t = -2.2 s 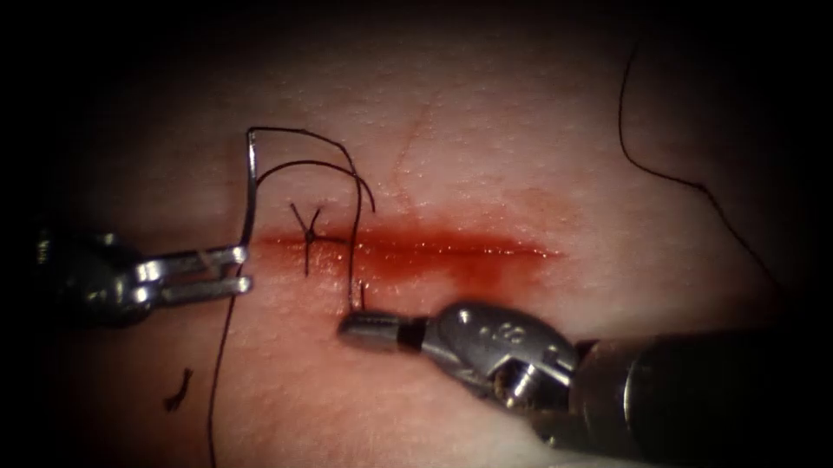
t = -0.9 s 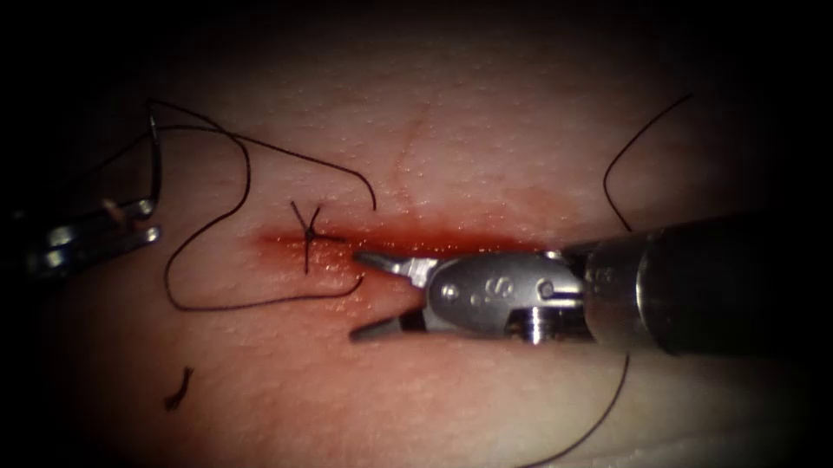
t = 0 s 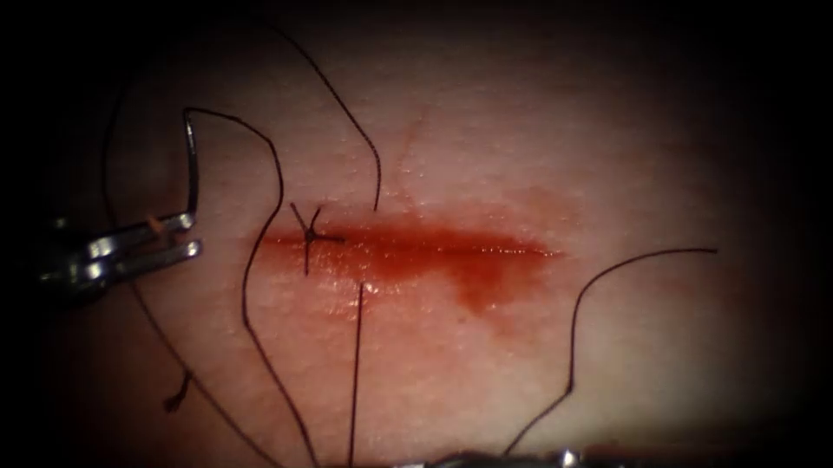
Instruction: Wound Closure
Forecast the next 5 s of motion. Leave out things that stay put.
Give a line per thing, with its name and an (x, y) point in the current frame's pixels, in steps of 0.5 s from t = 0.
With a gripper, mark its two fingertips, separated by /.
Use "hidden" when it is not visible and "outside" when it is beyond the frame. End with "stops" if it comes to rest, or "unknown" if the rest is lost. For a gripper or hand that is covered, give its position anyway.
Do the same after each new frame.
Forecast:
curved suture needle: (194, 174) (186, 166) (186, 162) (185, 158) (185, 153) (188, 148) stops
black suture thread: (293, 273) (286, 279) (282, 266) (278, 254) (273, 241) (279, 224) (277, 221) (279, 223) (306, 231) (333, 239) (338, 241)
left gripper: (193, 220)/(200, 247) (186, 211)/(194, 238) (186, 206)/(194, 233) (185, 201)/(194, 228) (185, 196)/(194, 224) (190, 188)/(198, 214) stops
right gripper: (325, 466)/(325, 466) (314, 426)/(319, 466) (324, 389)/(327, 421) (334, 351)/(335, 374) (344, 313)/(344, 326) outside outside (353, 285)/(367, 364) (334, 359)/(342, 408) (316, 432)/(317, 453) outside

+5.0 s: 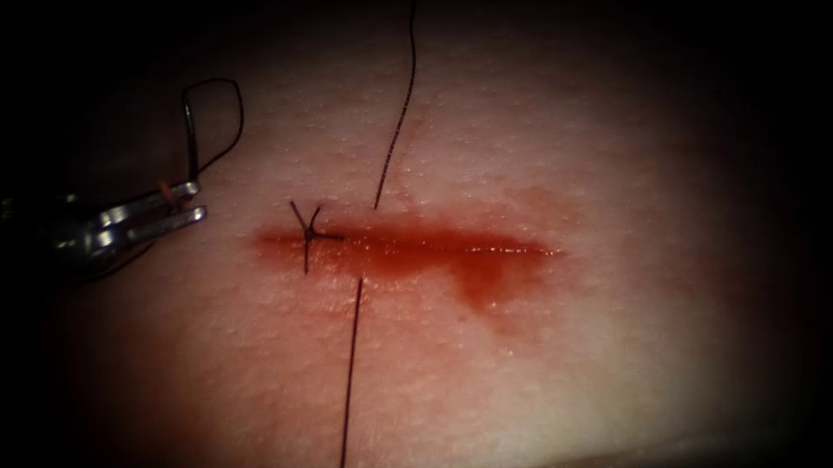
black suture thread: (338, 241) (333, 246) (332, 247) (332, 247) (332, 247) (332, 247) (332, 247) (333, 248) (338, 257) (338, 280) (338, 282)
right gripper: outside (353, 285)/(374, 367) (332, 261)/(351, 326) (333, 322)/(335, 335) (323, 454)/(324, 466) outside (346, 292)/(368, 352) (346, 282)/(348, 294) (342, 358)/(345, 371) outside outside

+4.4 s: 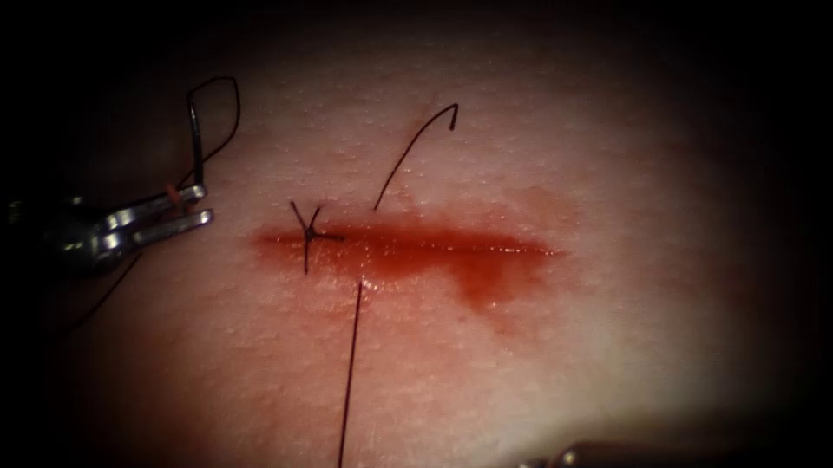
black suture thread: (338, 279) (338, 282) (338, 284) (338, 286) (341, 286) (340, 287) (338, 289) (344, 290) (349, 292) stops
right gripper: outside outside outside (318, 426)/(349, 466) (363, 282)/(392, 354) (356, 312)/(372, 354) (349, 342)/(351, 355) (380, 259)/(363, 290) (412, 176)/(375, 225) (413, 131)/(367, 185) (358, 146)/(354, 156)

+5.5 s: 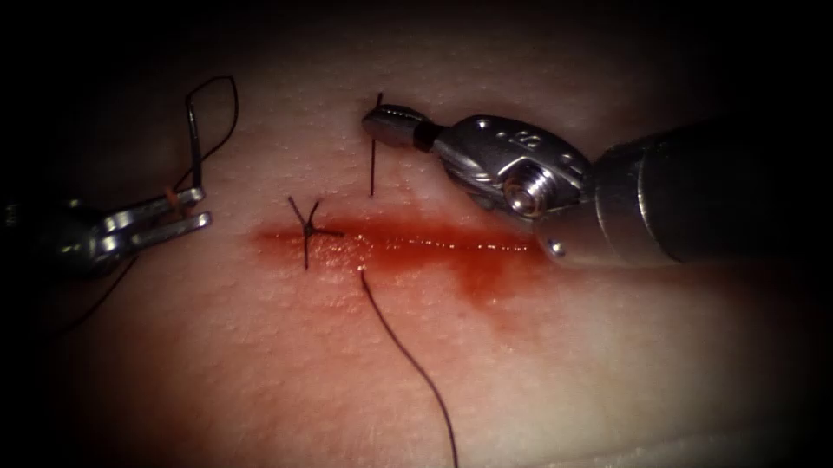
curved suture needle: (195, 148) (197, 139) (208, 75) (265, 65) (292, 94) stops
black suture thread: (351, 283) (351, 283) (351, 283) (345, 279) (345, 279) (345, 279) (345, 279) (345, 279) (338, 276) (326, 270) (316, 266)
left gripper: (202, 195)/(210, 220) (203, 183)/(211, 207) (226, 95)/(233, 116) (299, 73)/(306, 90) (256, 60)/(293, 173) (290, 172)/(302, 284) (369, 302)/(366, 384) (434, 396)/(435, 425) (434, 402)/(435, 411) (389, 350)/(389, 361) (359, 317)/(359, 334)
right gripper: (367, 114)/(364, 125) (381, 100)/(357, 131) (483, 112)/(454, 178) (526, 142)/(502, 222) (518, 143)/(498, 224) (515, 159)/(500, 242) (517, 168)/(505, 253) (519, 173)/(508, 258) (466, 186)/(462, 273) (376, 204)/(383, 294) (309, 222)/(315, 282)

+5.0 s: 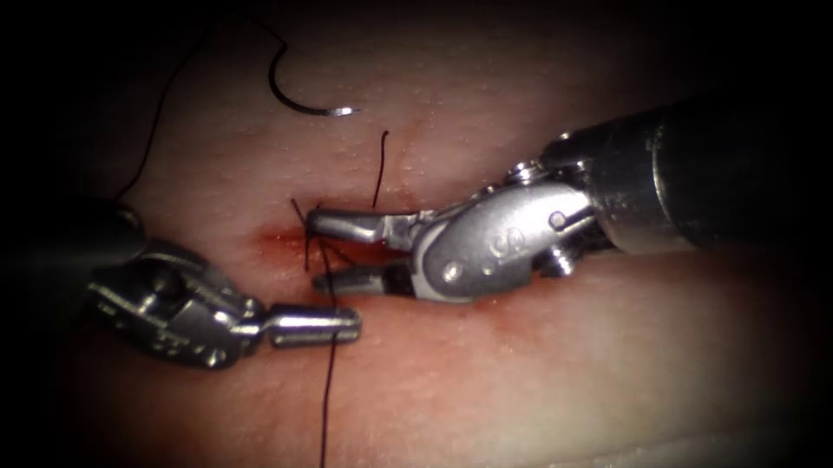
black suture thread: (316, 266) (318, 266) (329, 262) (334, 260) (310, 261) (228, 252) (228, 238) (225, 230) (233, 231) (250, 237) (268, 244)
left gripper: (359, 319)/(359, 333) (354, 301)/(354, 362) (344, 321)/(344, 429) (371, 427)/(360, 465) (354, 420)/(354, 433) (219, 336)/(219, 349) (224, 329)/(224, 342) (223, 308)/(223, 320) (237, 284)/(237, 295) (266, 263)/(266, 274) (295, 242)/(295, 253)
right gripper: (308, 220)/(315, 283) (317, 250)/(318, 263) (341, 220)/(341, 233) (357, 206)/(357, 220) (359, 217)/(361, 240) (370, 228)/(382, 308) (334, 158)/(336, 188) (262, 145)/(263, 160) (223, 154)/(224, 170) (223, 164)/(223, 183) (223, 175)/(223, 197)

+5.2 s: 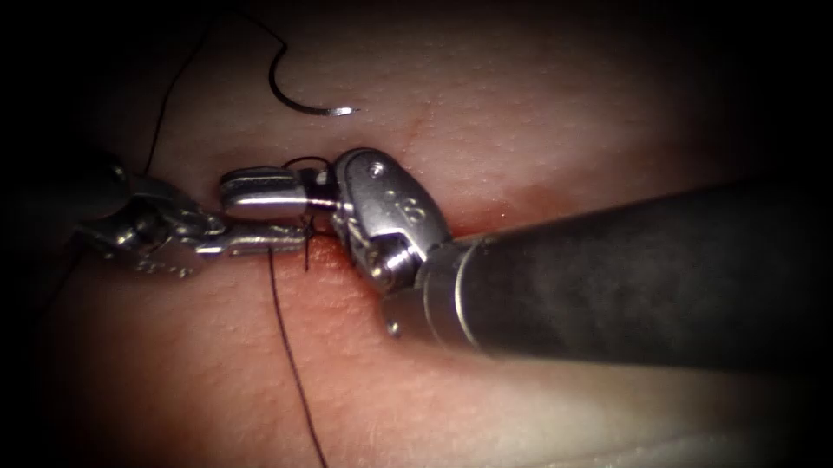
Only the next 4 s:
black suture thread: (276, 247) (298, 247) (277, 257) (257, 250) (261, 247) (271, 254) (280, 261) (295, 271) (312, 278)
left gripper: (308, 233)/(308, 243) (339, 287)/(339, 297) (318, 291)/(315, 304) (317, 236)/(312, 248) (310, 186)/(304, 199) (309, 209)/(303, 221) (310, 244)/(305, 257) (335, 277)/(331, 289) (353, 294)/(350, 306)
right gripper: (223, 179)/(223, 203) (268, 137)/(251, 209) (263, 169)/(257, 251) (268, 211)/(267, 286) (263, 266)/(276, 323) (276, 238)/(281, 286) (299, 206)/(292, 248) (304, 192)/(280, 251) (316, 191)/(279, 253)

